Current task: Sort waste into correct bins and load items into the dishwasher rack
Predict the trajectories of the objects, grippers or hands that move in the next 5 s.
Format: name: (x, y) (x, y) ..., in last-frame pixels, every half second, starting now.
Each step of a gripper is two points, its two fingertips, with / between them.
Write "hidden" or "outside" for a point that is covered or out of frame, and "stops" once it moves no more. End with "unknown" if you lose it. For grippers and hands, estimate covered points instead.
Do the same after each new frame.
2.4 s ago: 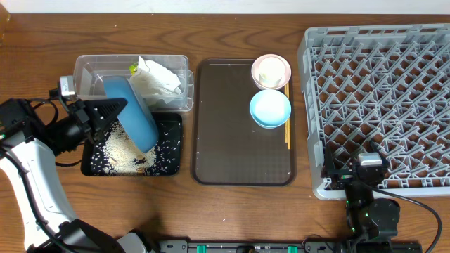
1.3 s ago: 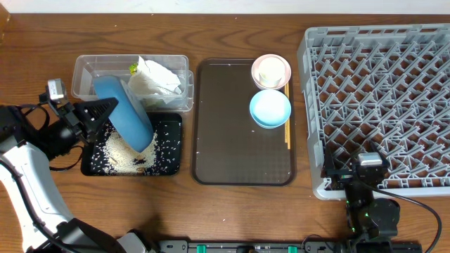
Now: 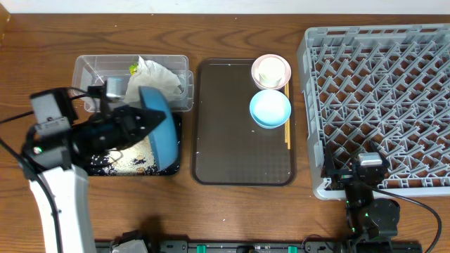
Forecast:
large blue plate: (159, 129) (187, 137) (214, 145) (221, 150) (227, 145) stops
robot's left gripper: (163, 116)/(163, 116) (212, 134)/(213, 134) (249, 145)/(250, 145) (257, 154)/(258, 154) (256, 151)/(265, 153) (207, 114)/(223, 112) (152, 115)/(178, 102) stops
robot's right gripper: (327, 145)/(367, 142) (327, 145)/(367, 142) (327, 145)/(366, 142) (327, 145)/(366, 142) (327, 145)/(366, 142) (327, 145)/(366, 142) (323, 145)/(360, 141) (322, 146)/(356, 143) (312, 98)/(344, 100) (257, 103)/(274, 99) (250, 85)/(262, 80)

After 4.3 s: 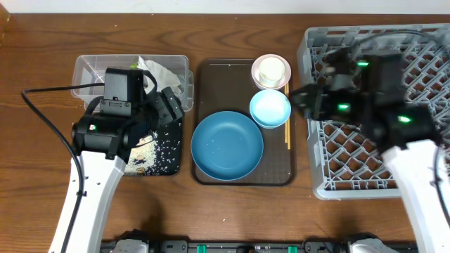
robot's right gripper: (284, 97)/(299, 97) (251, 95)/(264, 90) (251, 80)/(264, 74) (255, 86)/(265, 81) (258, 63)/(270, 58) (257, 76)/(270, 70) (258, 79)/(268, 74) (260, 78)/(268, 74) (265, 77)/(273, 73) (264, 82)/(271, 79) (270, 80)/(273, 78)

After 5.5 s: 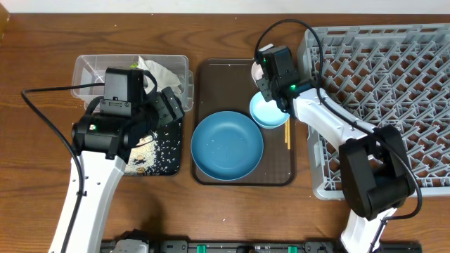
white cup: hidden hidden hidden (320, 67) (321, 67) (326, 66) (337, 73) (347, 82) (349, 93) (349, 97) (349, 97)
robot's right gripper: (271, 77)/(274, 76) (272, 77)/(272, 77) (290, 58)/(290, 58) (323, 65)/(323, 65) (314, 79)/(314, 79) (325, 84)/(325, 84) (336, 92)/(337, 92) (347, 99)/(351, 101) (384, 94)/(393, 99) (365, 82)/(377, 82) (342, 85)/(353, 83)

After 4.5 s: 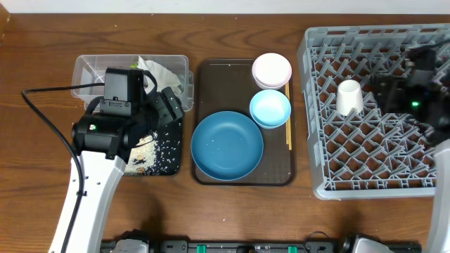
robot's right gripper: (365, 82)/(377, 82) (342, 85)/(353, 83) (345, 81)/(346, 81) (355, 90)/(356, 90) (349, 83)/(360, 84) (291, 97)/(311, 96) (262, 109)/(276, 105) (246, 109)/(261, 106) (243, 112)/(255, 109) stops

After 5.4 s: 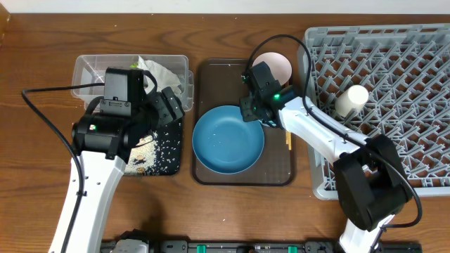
light blue bowl: (270, 109) (270, 109) (270, 109) (270, 109) (270, 109) hidden (309, 68) (327, 49) (337, 52) (344, 62) (350, 67)
robot's right gripper: (245, 108)/(257, 105) (247, 103)/(257, 102) (249, 102)/(256, 102) (250, 107)/(256, 107) (252, 106)/(253, 106) (257, 100)/(257, 100) (285, 75)/(285, 75) (329, 48)/(329, 48) (338, 55)/(338, 55) (367, 60)/(366, 60) (397, 53)/(395, 54)

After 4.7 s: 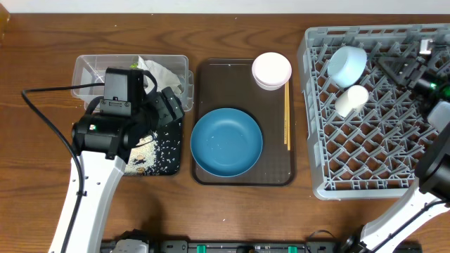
pink bowl: (271, 71) (271, 71) (271, 71) (271, 71) (271, 71) (271, 71) (271, 71) (271, 71) (270, 74) (276, 77) (298, 99)
robot's right gripper: (382, 58)/(380, 60) (404, 50)/(403, 48) (377, 39)/(371, 45) (319, 38)/(317, 46) (268, 45)/(274, 47) (240, 67)/(253, 67) (243, 59)/(269, 54) (249, 80)/(261, 76) (252, 86)/(256, 84) (258, 79)/(258, 79) (283, 103)/(283, 103)

